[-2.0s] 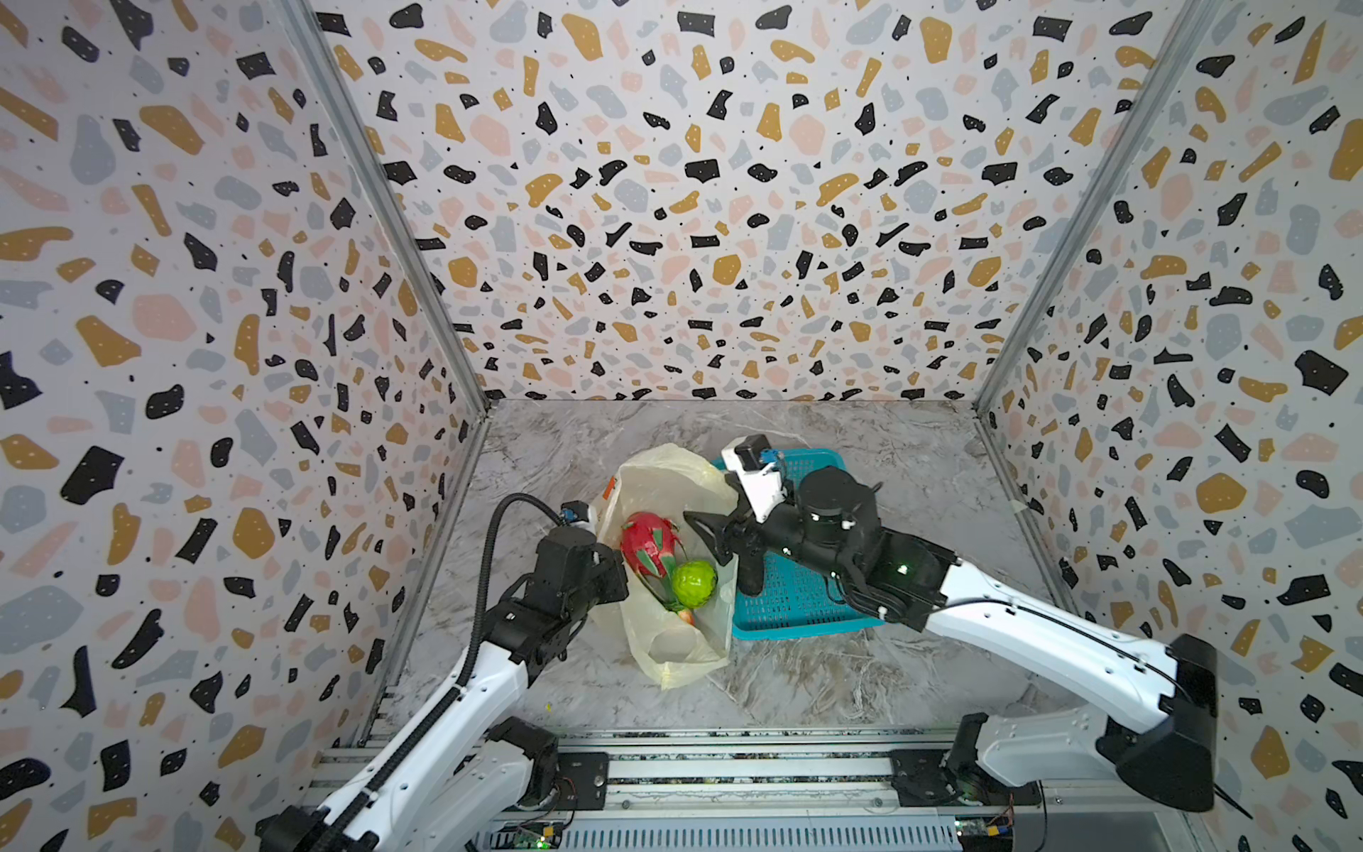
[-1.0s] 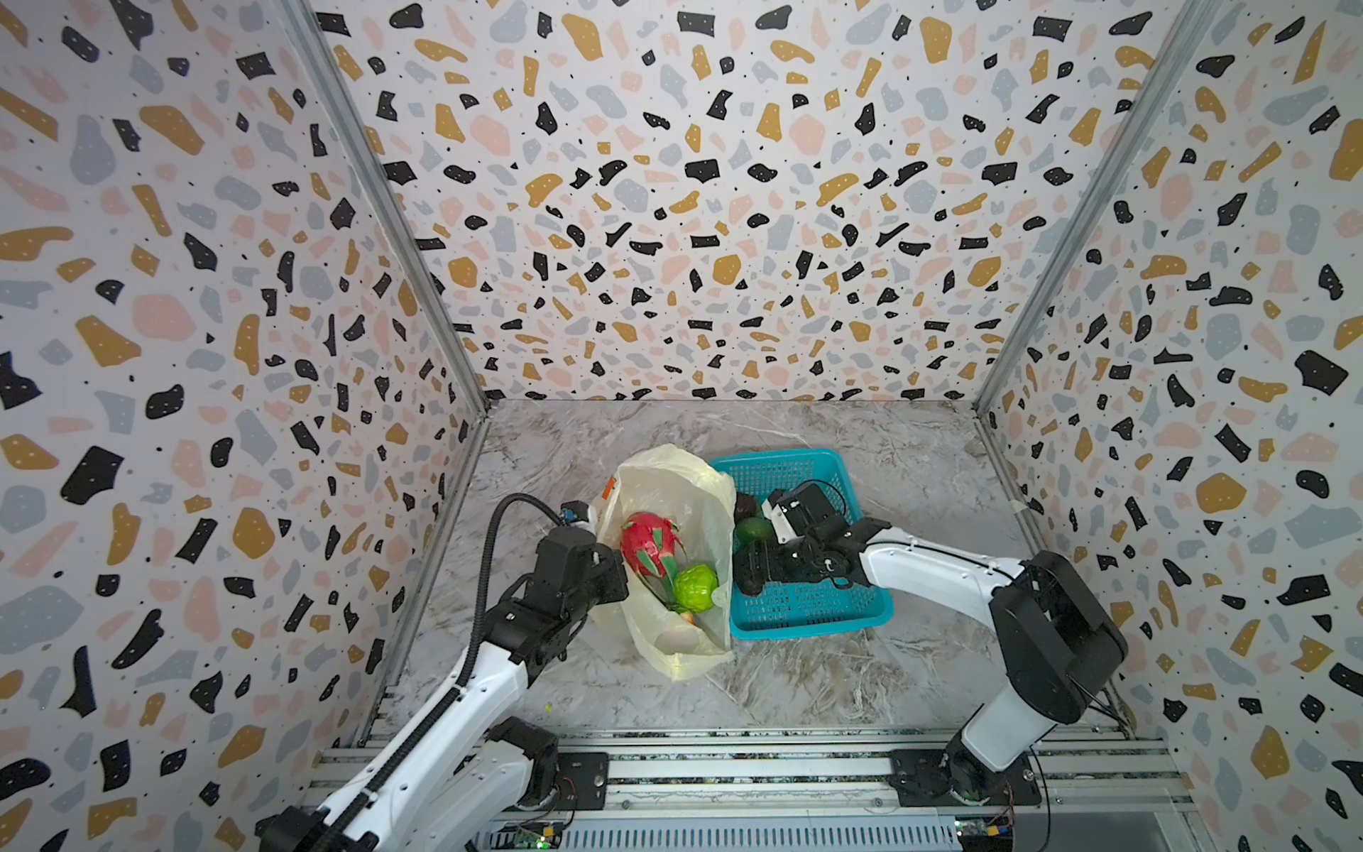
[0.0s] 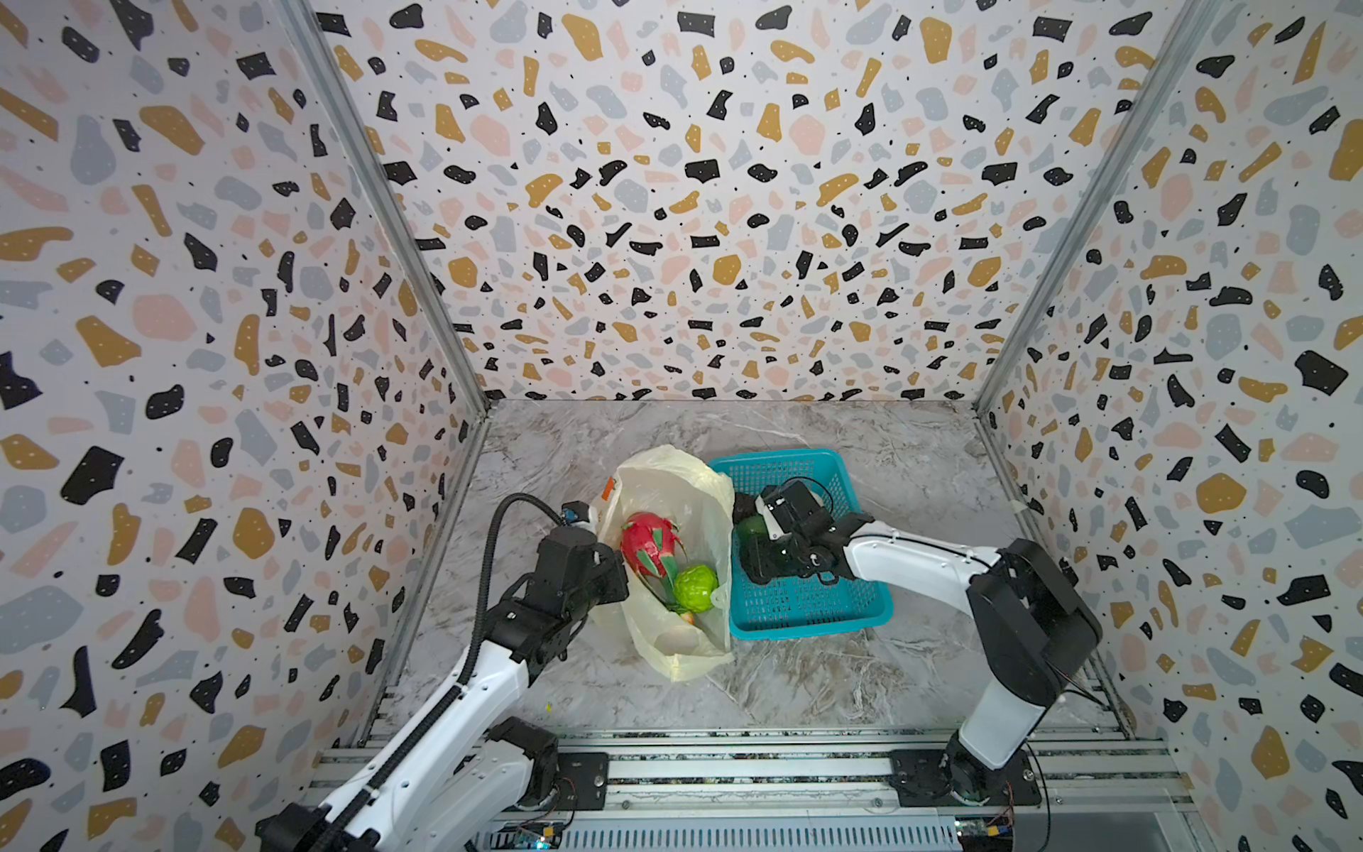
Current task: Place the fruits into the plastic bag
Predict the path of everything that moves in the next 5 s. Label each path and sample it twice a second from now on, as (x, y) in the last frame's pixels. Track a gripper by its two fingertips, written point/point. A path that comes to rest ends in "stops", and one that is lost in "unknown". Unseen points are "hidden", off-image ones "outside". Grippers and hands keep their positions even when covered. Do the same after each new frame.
black oblong avocado: (756, 560) (701, 515) (667, 545) (679, 558) (683, 560) (690, 553) (695, 556) stops
left gripper: (622, 571)/(626, 579) (622, 571)/(626, 579) (622, 571)/(626, 579) (622, 571)/(626, 579) (622, 571)/(626, 579) (622, 571)/(626, 579) (624, 564)/(628, 573) (627, 556)/(631, 565) (629, 550)/(634, 558) (632, 544)/(636, 553) (635, 539)/(639, 547)
right gripper: (745, 543)/(758, 577) (690, 524)/(716, 511) (656, 552)/(679, 537) (664, 545)/(686, 577) (668, 547)/(689, 579) (676, 539)/(697, 571) (681, 549)/(699, 583) (687, 564)/(699, 601) (707, 555)/(718, 593) (748, 510)/(766, 548) (790, 464)/(814, 503)

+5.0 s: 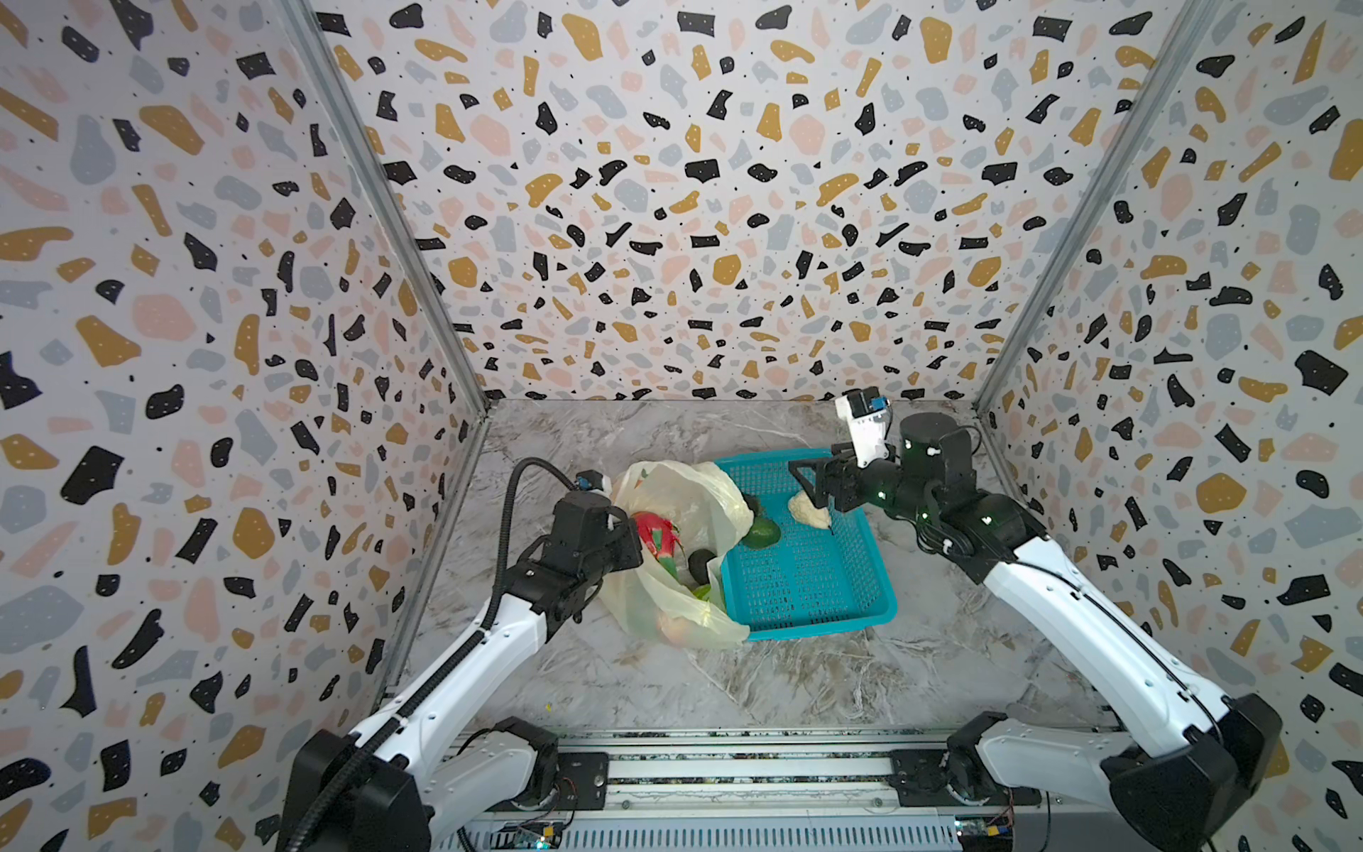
beige pear-shaped fruit: (809, 509) (810, 509) (813, 512) (797, 506) (725, 470) (677, 509) (670, 534) hidden hidden hidden hidden
right gripper: (790, 464)/(814, 503) (779, 486)/(792, 515) (789, 500)/(808, 523) (783, 499)/(799, 521) (726, 468)/(724, 493) (685, 504)/(676, 530) (672, 528)/(676, 556) (670, 521)/(689, 552) (660, 541)/(681, 573) (654, 569)/(686, 586) (667, 592)/(705, 601)

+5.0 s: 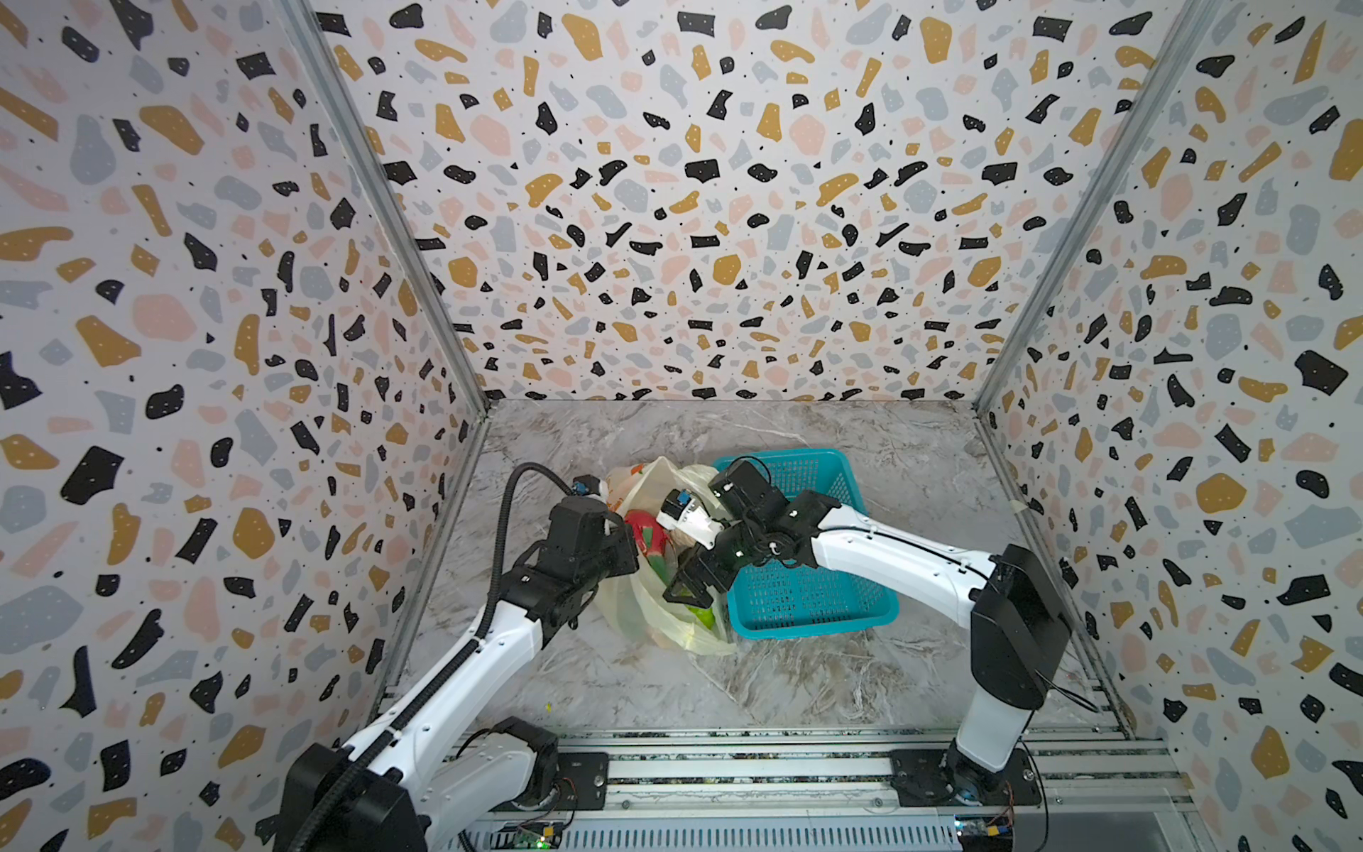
dark green avocado: hidden (760, 532) (760, 532) (760, 532) (759, 531) (752, 532) (718, 537) (684, 543) (672, 550) stops
right gripper: (667, 592)/(705, 601) (721, 528)/(751, 555) (764, 496)/(788, 524) (770, 499)/(789, 523) (757, 510)/(770, 535) (742, 521)/(747, 547) (714, 528)/(716, 554) (686, 534)/(684, 562) (670, 541)/(676, 570) (663, 554)/(686, 582) (666, 586)/(700, 605)

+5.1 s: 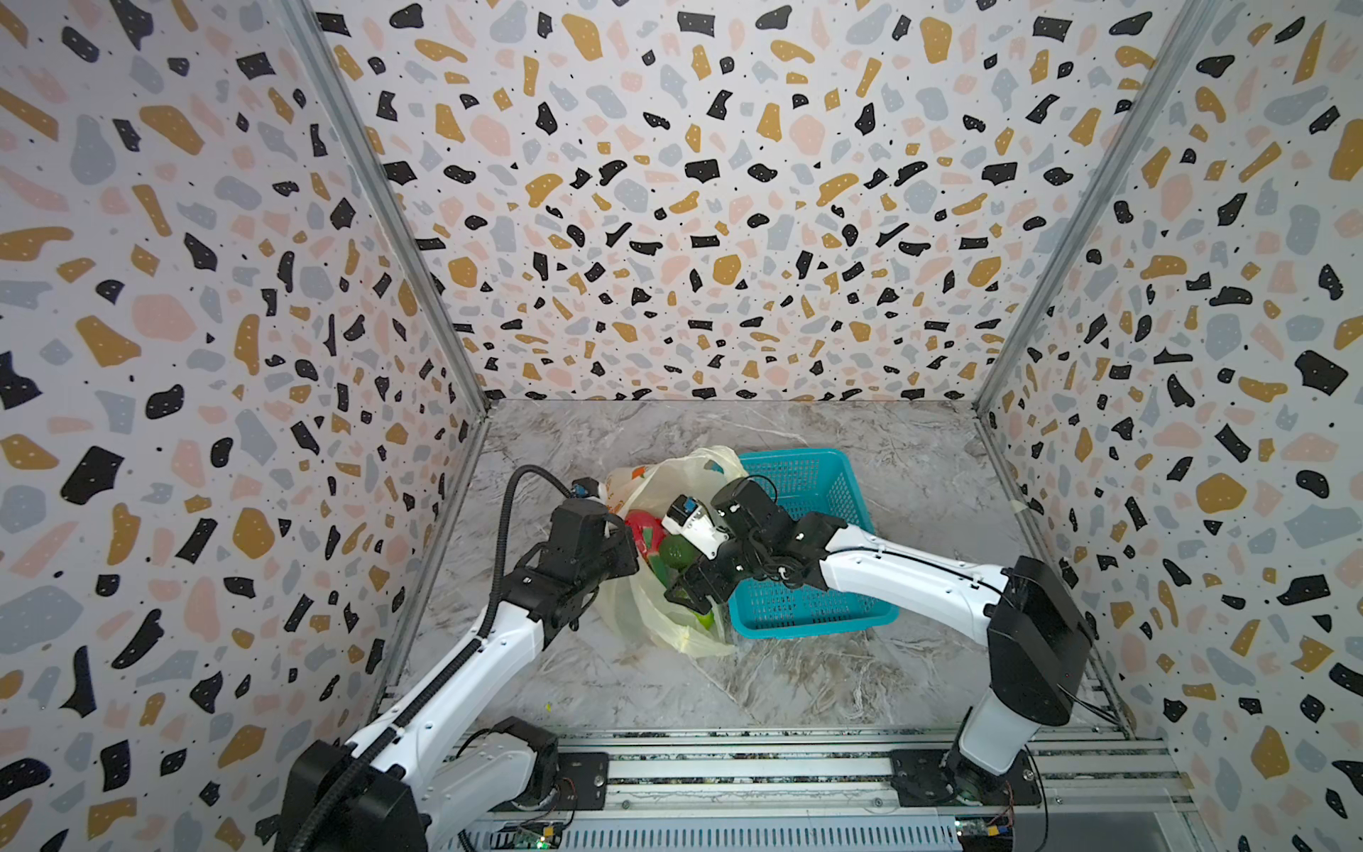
dark purple round fruit: hidden hidden (750, 507) (750, 507) (751, 506) (756, 504) (750, 469) (708, 469) (665, 540) (662, 520) (658, 501)
right gripper: (667, 592)/(703, 609) (681, 513)/(718, 547) (775, 452)/(797, 477) (755, 485)/(770, 505) (749, 486)/(753, 512) (754, 492)/(751, 518) (744, 458)/(743, 484) (702, 459)/(700, 486) (664, 537)/(664, 563) (658, 538)/(674, 565) (652, 539)/(684, 567)

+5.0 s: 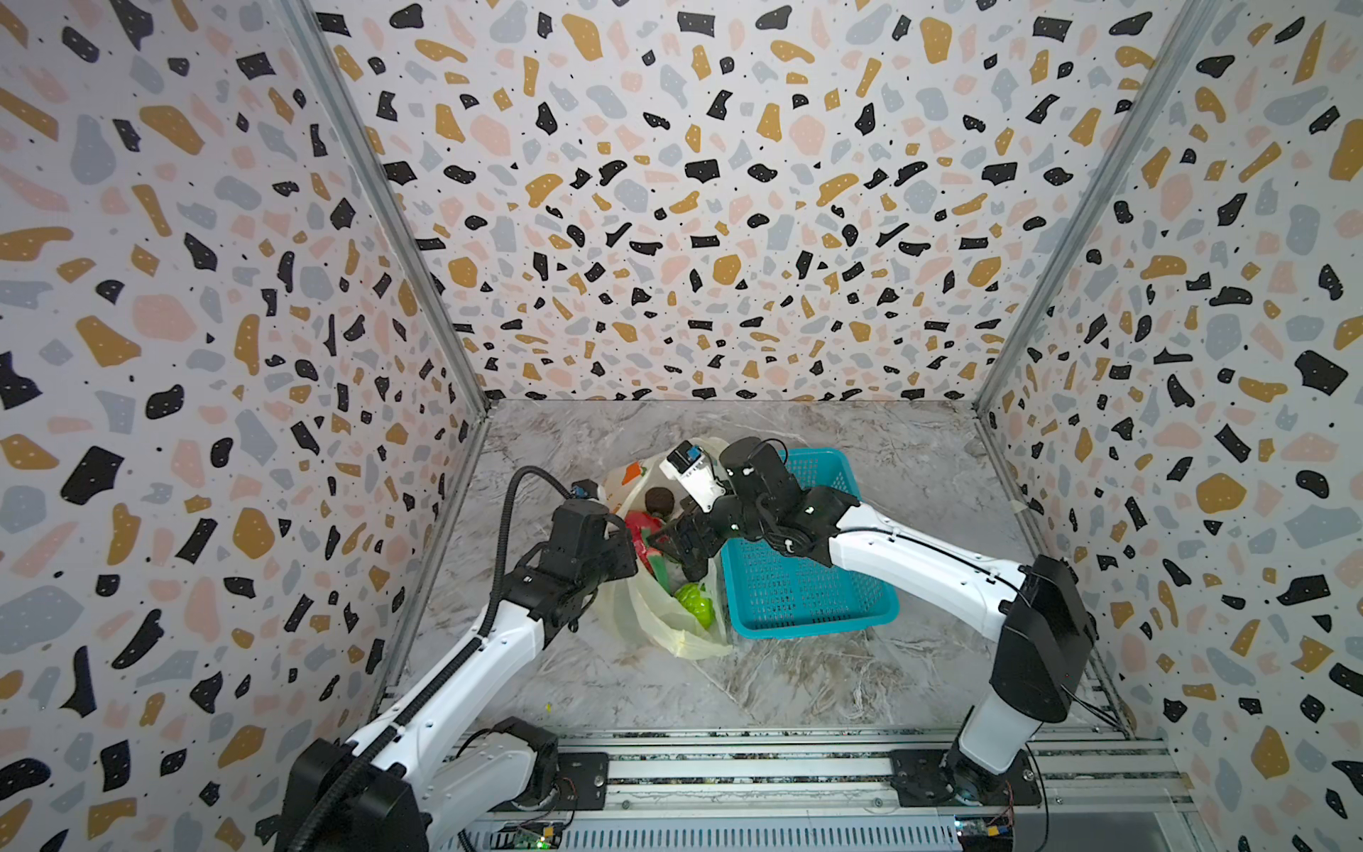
pale yellow plastic bag: (671, 547) (675, 545) (675, 545) (675, 545) (677, 545) (677, 545) (677, 545) (675, 545) (667, 505) (698, 511) (709, 523)
teal plastic basket: (805, 543) (805, 543) (805, 543) (805, 543) (852, 528) stops
black oblong avocado: (694, 567) hidden (694, 564) (694, 564) (699, 564) (699, 564) (699, 564) (692, 564) (660, 515) (690, 515) hidden
dark green avocado: hidden (684, 543) (684, 541) (684, 541) (684, 541) (684, 541) (684, 541) (681, 541) (654, 488) (669, 501) hidden
dark purple round fruit: (658, 501) (662, 501) (662, 501) (662, 501) (662, 501) (662, 501) (662, 501) (662, 501) (679, 498) hidden (696, 511)
red dragon fruit: (645, 537) (645, 537) (645, 537) (645, 537) (645, 537) (645, 537) (645, 537) (645, 537) hidden hidden (698, 545)
bright green bumpy fruit: (694, 605) (694, 605) (694, 605) (694, 605) (694, 605) (694, 605) (694, 605) (688, 603) (677, 547) (713, 548) (720, 564)
left gripper: (633, 545)/(637, 554) (633, 545)/(637, 554) (633, 545)/(637, 554) (633, 545)/(637, 554) (633, 545)/(637, 554) (633, 545)/(637, 554) (633, 545)/(637, 554) (633, 543)/(637, 552) (635, 518)/(639, 526) (649, 519)/(652, 527) (660, 518)/(662, 526)
right gripper: (652, 539)/(684, 567) (671, 573)/(707, 596) (803, 475)/(818, 509) (784, 530)/(799, 550) (826, 494)/(837, 511) (741, 530)/(775, 560) (713, 603)/(745, 618) (709, 599)/(720, 607) (703, 503)/(709, 509) (730, 488)/(737, 495) (749, 497)/(755, 504)

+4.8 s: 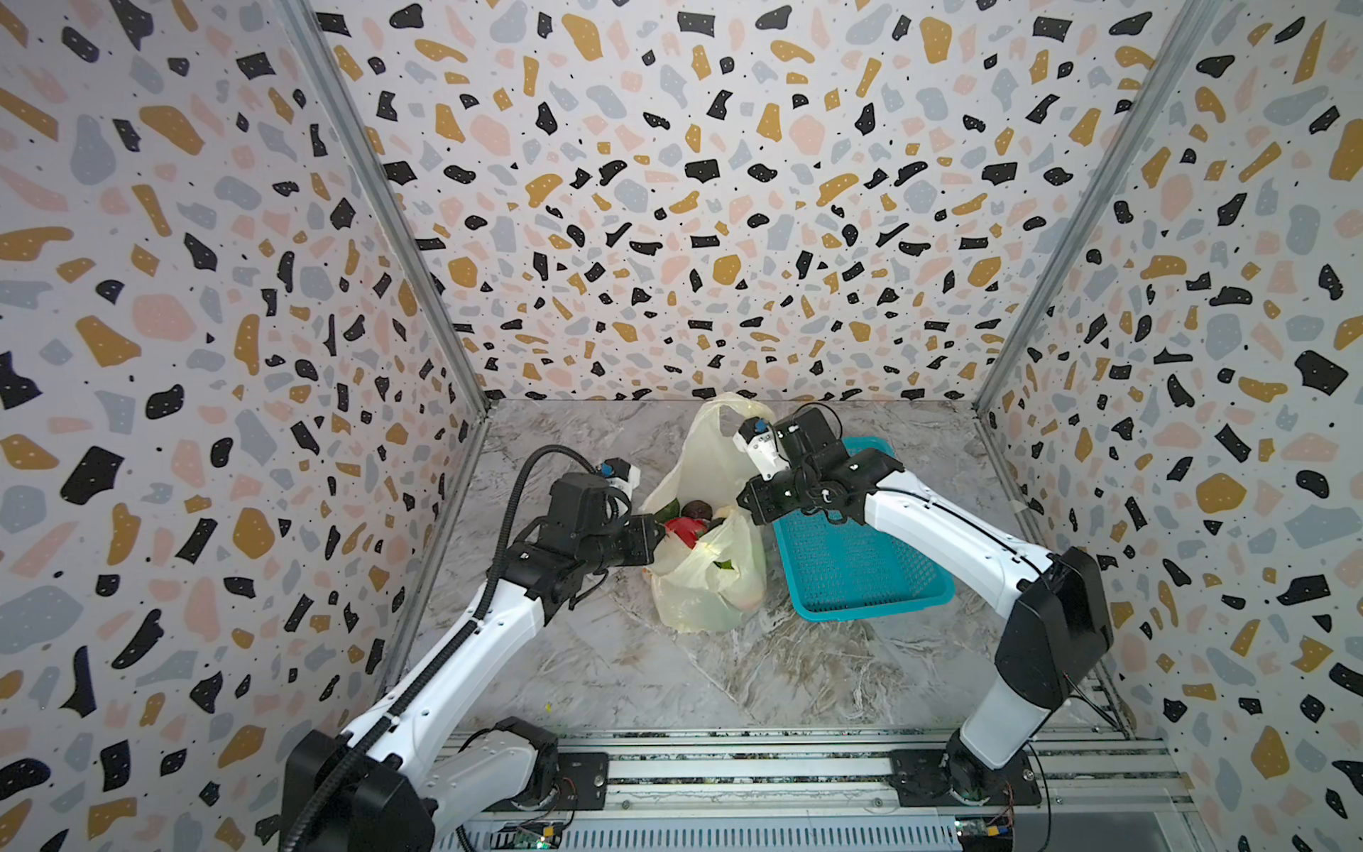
red dragon fruit: (686, 535) (716, 560) (728, 573) (728, 573) (728, 565) (737, 562) (746, 562) stops
left gripper: (660, 530)/(662, 539) (660, 498)/(662, 507) (662, 488)/(664, 496) (662, 488)/(664, 496) (678, 460)/(672, 492) (633, 468)/(638, 502) (600, 475)/(613, 510) (585, 463)/(591, 501) (491, 530)/(522, 531) (470, 549)/(510, 540) (487, 547)/(544, 535)
right gripper: (737, 498)/(743, 505) (767, 494)/(774, 502) (770, 482)/(795, 514) (747, 495)/(769, 521) (763, 447)/(771, 458) (774, 451)/(787, 469) (782, 464)/(804, 492) (867, 472)/(872, 515) (902, 516)/(950, 533) (901, 520)/(968, 531) (897, 518)/(969, 528)

